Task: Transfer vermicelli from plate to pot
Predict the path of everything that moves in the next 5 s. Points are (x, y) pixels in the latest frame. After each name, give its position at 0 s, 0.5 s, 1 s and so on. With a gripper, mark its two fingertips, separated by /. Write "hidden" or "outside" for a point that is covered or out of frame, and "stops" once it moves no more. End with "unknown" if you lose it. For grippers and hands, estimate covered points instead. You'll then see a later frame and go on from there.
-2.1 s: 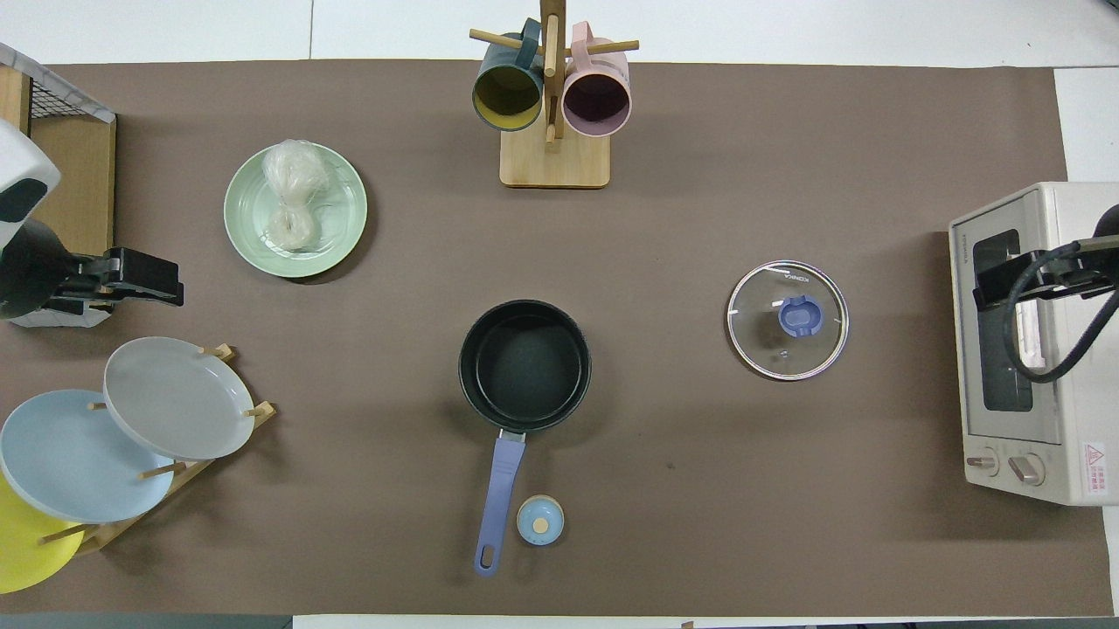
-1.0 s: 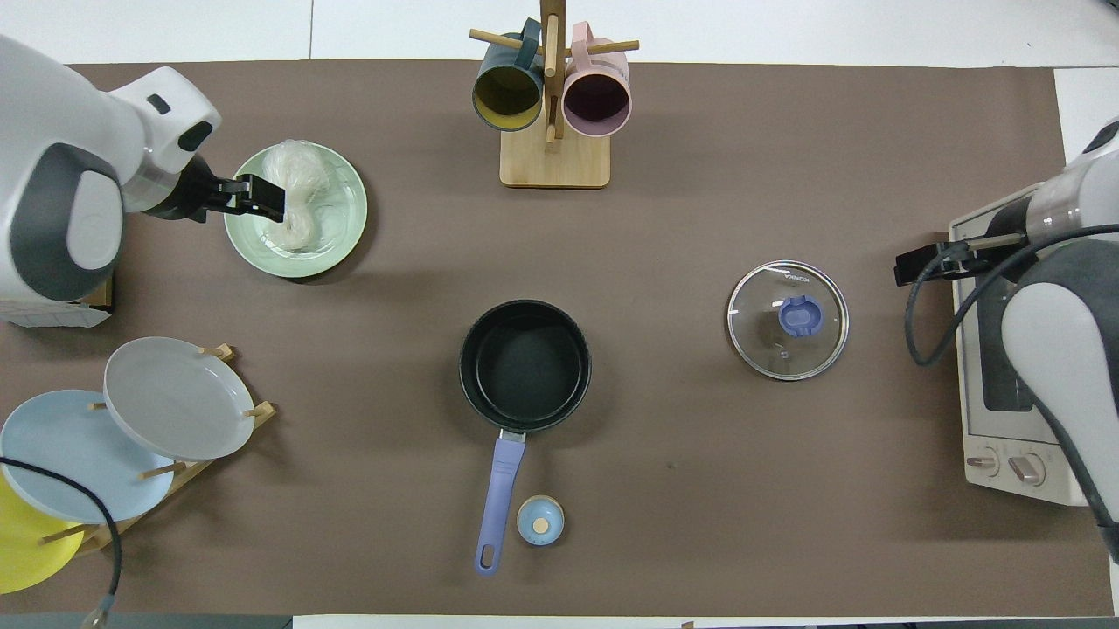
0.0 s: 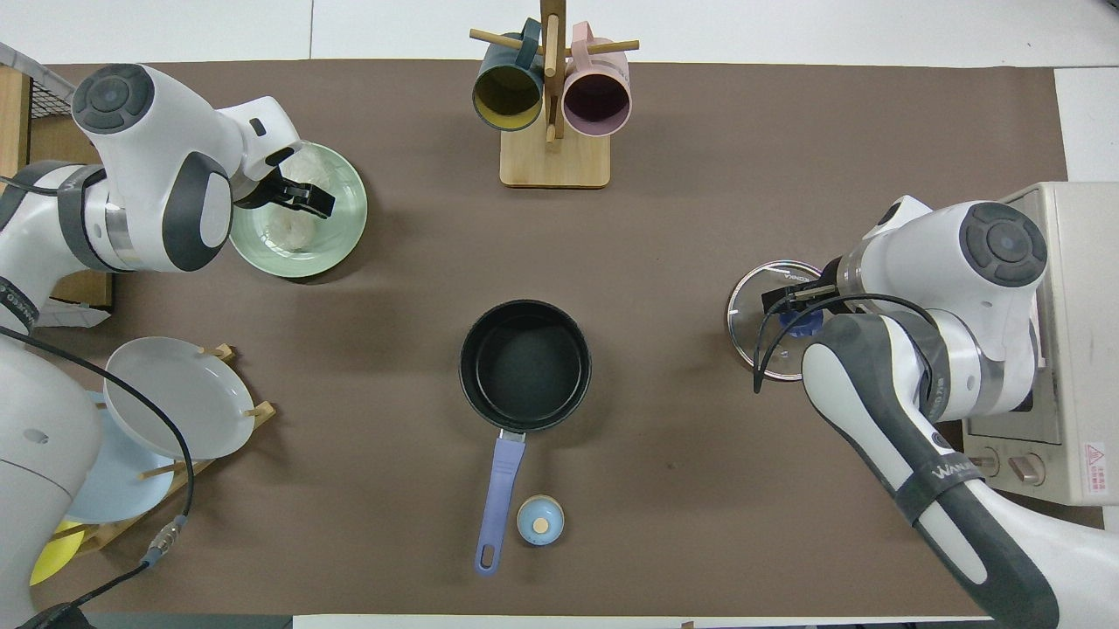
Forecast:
white vermicelli bundle: (294, 196) (295, 197) (299, 200) (374, 258) (528, 383) (529, 377) (528, 369) (526, 367) (526, 367) hidden hidden
glass lid with blue knob: (787, 320) (787, 320) (786, 320) (786, 319) (790, 312) (797, 299) (781, 296) (733, 299) (680, 306) hidden hidden
robot's left gripper: (319, 207)/(261, 194) (310, 208)/(281, 201) (302, 203)/(286, 204) (436, 288)/(414, 292) (537, 393)/(518, 394) (538, 378)/(520, 380) (543, 368)/(515, 369) (422, 288)/(347, 298) (226, 267)/(138, 274) (211, 285)/(120, 290) (195, 281)/(99, 284)
robot's right gripper: (836, 294)/(773, 304) (827, 307)/(767, 317) (822, 311)/(769, 322) (814, 313)/(774, 322) (819, 305)/(777, 314) (835, 286)/(790, 298) (813, 279)/(764, 292) (779, 286)/(729, 297) (653, 308)/(600, 313) (543, 343)/(493, 348) (541, 350)/(493, 355)

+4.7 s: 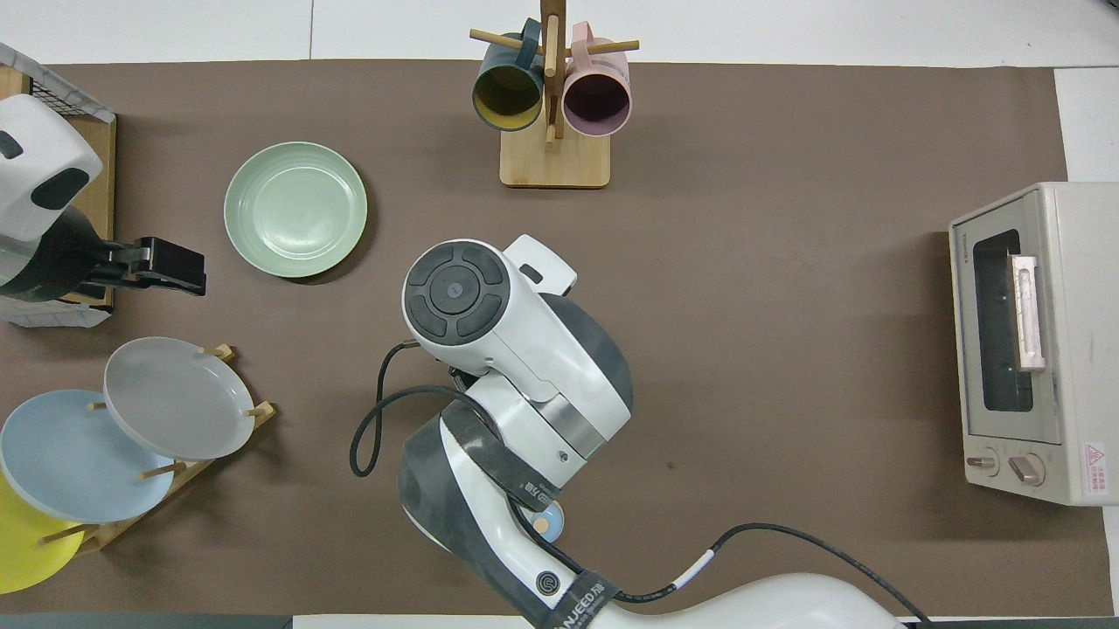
robot's right gripper: (538, 347)/(489, 352) (543, 353)/(496, 357) (547, 357)/(499, 361) (545, 364)/(497, 366) (555, 361)/(493, 363) (594, 327)/(522, 324) (816, 259)/(732, 253) (974, 281)/(875, 280) (1028, 282)/(932, 287) (1046, 294)/(948, 299) (1068, 295)/(970, 299)

